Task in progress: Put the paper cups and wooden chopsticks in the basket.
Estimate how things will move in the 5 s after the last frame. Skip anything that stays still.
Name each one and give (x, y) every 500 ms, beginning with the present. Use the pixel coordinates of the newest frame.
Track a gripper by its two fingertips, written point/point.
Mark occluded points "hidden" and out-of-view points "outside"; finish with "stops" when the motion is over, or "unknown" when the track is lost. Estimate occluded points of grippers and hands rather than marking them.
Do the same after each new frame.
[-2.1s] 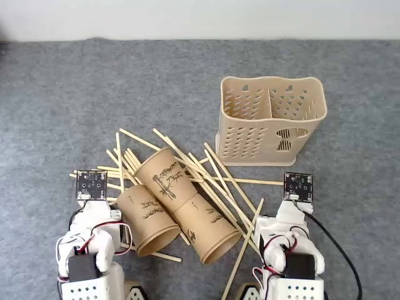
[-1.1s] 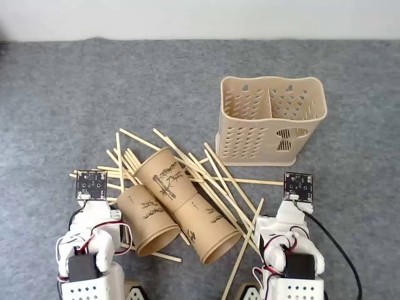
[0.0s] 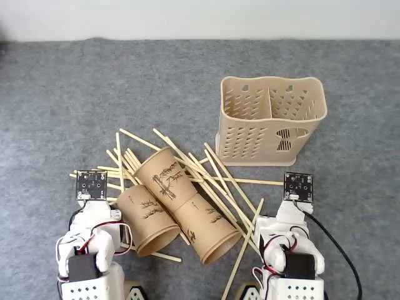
brown paper cup: (206, 228) (206, 228) (206, 228) (206, 228) (206, 228) (206, 228) (208, 232) (209, 236) (211, 241) (234, 229) (241, 227)
brown paper cup: (148, 221) (148, 221) (148, 221) (148, 221) (148, 221) (148, 221) (143, 224) (136, 227) (130, 231) stops
wooden chopstick: (123, 188) (123, 188) (123, 188) (123, 188) (123, 188) (123, 188) (116, 190) (107, 193) (99, 196) stops
left gripper: (100, 211)/(104, 211) (95, 195)/(99, 195) (77, 168)/(81, 168) (71, 168)/(75, 168) (70, 167)/(74, 167) (40, 171)/(44, 171) (35, 173)/(41, 173) (37, 174)/(45, 173) (39, 176)/(50, 174) (80, 190)/(99, 199) (111, 186)/(131, 203)
right gripper: (279, 217)/(283, 217) (279, 217)/(283, 217) (279, 217)/(283, 217) (254, 218)/(271, 204) (231, 236)/(246, 215) (223, 245)/(234, 224) (224, 244)/(232, 227) (226, 241)/(231, 231) (228, 239)/(231, 234) (250, 227)/(253, 224) (257, 225)/(260, 222)

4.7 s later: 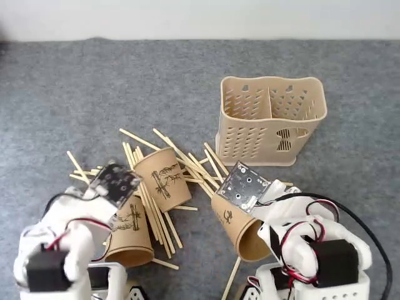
brown paper cup: (241, 225) (242, 229) (242, 230) (256, 227) (262, 225) (267, 224) (273, 223) (273, 223) (290, 225) (296, 227) (300, 212)
brown paper cup: (163, 179) (163, 179) (163, 179) (166, 185) (170, 192) (171, 194) (171, 194) (189, 212) (202, 223) (220, 226) (224, 225)
left gripper: (99, 190)/(120, 205) (119, 184)/(139, 201) (130, 157)/(147, 173) (139, 155)/(151, 168) (150, 170)/(158, 180) (146, 170)/(156, 179) (138, 166)/(150, 176) (167, 196)/(171, 201) (190, 215)/(193, 218) (214, 214)/(217, 217) (170, 162)/(191, 178)
right gripper: (257, 223)/(260, 220) (258, 227)/(261, 224) (258, 228)/(261, 225) (271, 225)/(274, 221) (275, 223)/(278, 220) (280, 222)/(283, 219) (286, 221)/(289, 218) (286, 221)/(289, 218) (302, 224)/(306, 221) (309, 225)/(313, 223) (314, 212)/(317, 209)

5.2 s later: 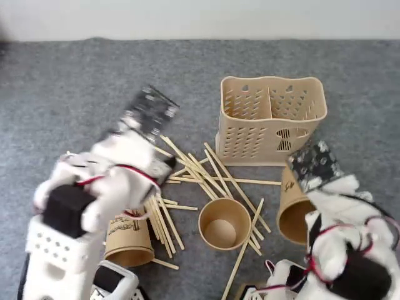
brown paper cup: (301, 205) (309, 174) (298, 158) (234, 167) (221, 204) (221, 231) (235, 229) (228, 235) (235, 227) (229, 220) (224, 215)
left gripper: (145, 137)/(175, 159) (72, 136)/(109, 144) (80, 159)/(109, 163) (44, 166)/(73, 164) (51, 172)/(79, 171) (53, 171)/(80, 171) (53, 171)/(80, 171) (54, 172)/(80, 172) stops
right gripper: (315, 205)/(319, 202) (326, 175)/(329, 173) (314, 160)/(317, 158) (258, 166)/(261, 163) (239, 194)/(242, 191) (240, 224)/(243, 221) (252, 221)/(255, 218) (244, 227)/(247, 224) (246, 217)/(249, 214) (236, 210)/(239, 206) (227, 204)/(230, 201)

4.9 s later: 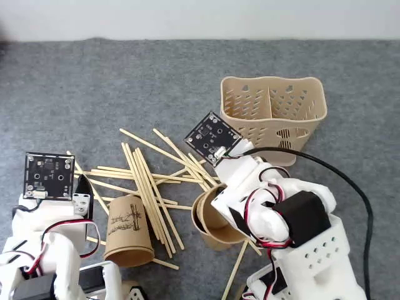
brown paper cup: (224, 214) (223, 220) stops
brown paper cup: (129, 232) (129, 232) (129, 232) (129, 232) (129, 232) (129, 232) (124, 232) (120, 229) (102, 220) (88, 217) (92, 231)
wooden chopstick: (97, 196) (97, 196) (97, 196) (97, 196) (97, 196) (97, 196) (95, 198) (94, 200) (91, 202) (88, 204) (88, 204)
wooden chopstick: (140, 192) (140, 192) (140, 192) (140, 192) (140, 192) (140, 192) (140, 192) (140, 192) (129, 195) (119, 198) (119, 198)
left gripper: (56, 173)/(82, 174) (56, 173)/(82, 174) (56, 173)/(82, 174) (56, 173)/(82, 174) (85, 187)/(105, 196) (122, 205)/(134, 224) (130, 213)/(139, 234) (123, 214)/(132, 234) (96, 204)/(107, 222) (70, 201)/(82, 216) (61, 214)/(72, 230)
right gripper: (227, 204)/(231, 201) (225, 206)/(229, 201) (224, 209)/(230, 202) (232, 212)/(239, 203) (244, 211)/(253, 202) (258, 208)/(268, 201) stops

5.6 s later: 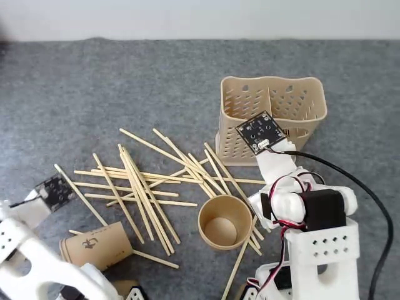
brown paper cup: (96, 247) (98, 247) (103, 244) (111, 242) (122, 237) (139, 219) (150, 220) (153, 217) (156, 203) (158, 189) (175, 188)
wooden chopstick: (119, 198) (119, 198) (119, 198) (119, 199) (123, 196) (142, 184) (149, 183) (149, 183) (143, 186) (134, 190) (134, 190)
bunch of wooden chopsticks: (146, 199) (146, 199) (146, 199) (146, 199) (147, 199) (154, 195) (159, 194) (159, 194) (158, 196) (157, 200) (157, 200)
left gripper: (49, 230)/(60, 246) (66, 234)/(73, 252) (77, 238)/(81, 249) (85, 235)/(87, 241) (96, 225)/(97, 230) (123, 205)/(125, 210) (150, 201)/(152, 205) (153, 199)/(156, 203) (146, 193)/(149, 198) (143, 185)/(146, 188) (158, 185)/(161, 189)
right gripper: (261, 207)/(271, 201) (261, 207)/(271, 201) (261, 207)/(271, 201) (261, 207)/(271, 201) (263, 206)/(273, 200) (277, 203)/(286, 198) (303, 200)/(313, 196) (309, 200)/(319, 197) (309, 200)/(319, 197) (315, 201)/(325, 198) (323, 203)/(334, 201)

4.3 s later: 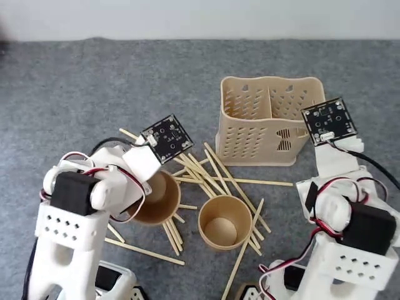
brown paper cup: (154, 197) (165, 176) (189, 207) (213, 238) (223, 222) stops
left gripper: (139, 191)/(142, 195) (148, 174)/(151, 178) (173, 201)/(175, 205) (198, 228)/(200, 233) (216, 218)/(229, 244) (148, 171)/(180, 195) (79, 163)/(112, 174) (70, 170)/(100, 177) (73, 174)/(102, 181) (74, 175)/(102, 181) (76, 177)/(103, 184)
right gripper: (309, 200)/(319, 197) (324, 202)/(334, 200) (322, 204)/(333, 202) (321, 206)/(332, 204) (321, 207)/(331, 204) (308, 207)/(319, 204) (267, 209)/(277, 204) (250, 209)/(258, 204) (242, 209)/(248, 205) (240, 209)/(246, 204) (238, 214)/(248, 207)

